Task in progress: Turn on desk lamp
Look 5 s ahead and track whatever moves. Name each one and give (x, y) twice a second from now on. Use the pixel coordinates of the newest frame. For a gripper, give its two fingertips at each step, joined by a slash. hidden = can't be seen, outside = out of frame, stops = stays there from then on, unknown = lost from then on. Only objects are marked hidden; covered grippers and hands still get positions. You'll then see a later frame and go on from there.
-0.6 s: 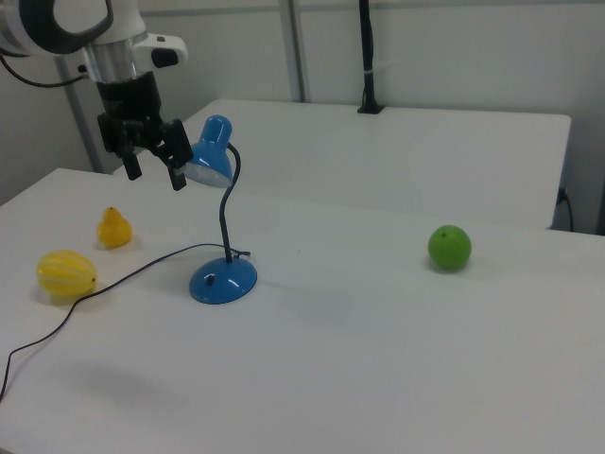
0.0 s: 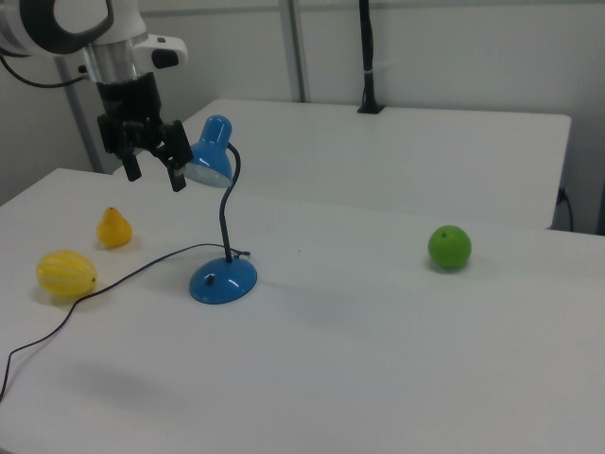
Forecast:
gripper: (179, 187)/(138, 179) (178, 189)/(139, 181) (163, 193)/(156, 191) (161, 204)/(160, 204) (174, 256)/(174, 255) (188, 287)/(188, 287) (201, 295)/(201, 295) (205, 284)/(205, 284) (210, 277)/(209, 276) stops

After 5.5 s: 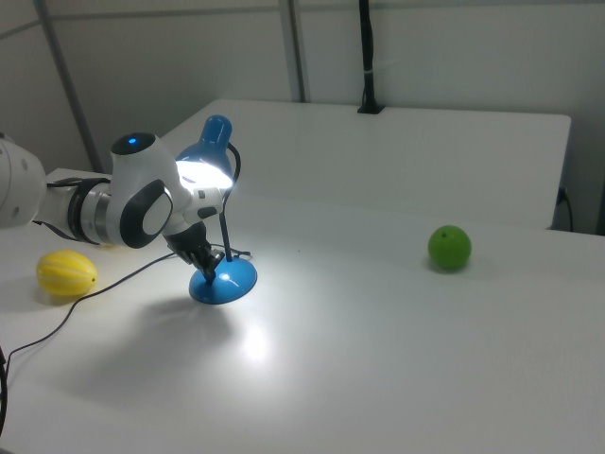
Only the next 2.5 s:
gripper: (212, 277)/(212, 277) (207, 281)/(207, 281) (187, 284)/(187, 283) (161, 251)/(161, 251) (155, 204)/(154, 204) (173, 196)/(152, 192)

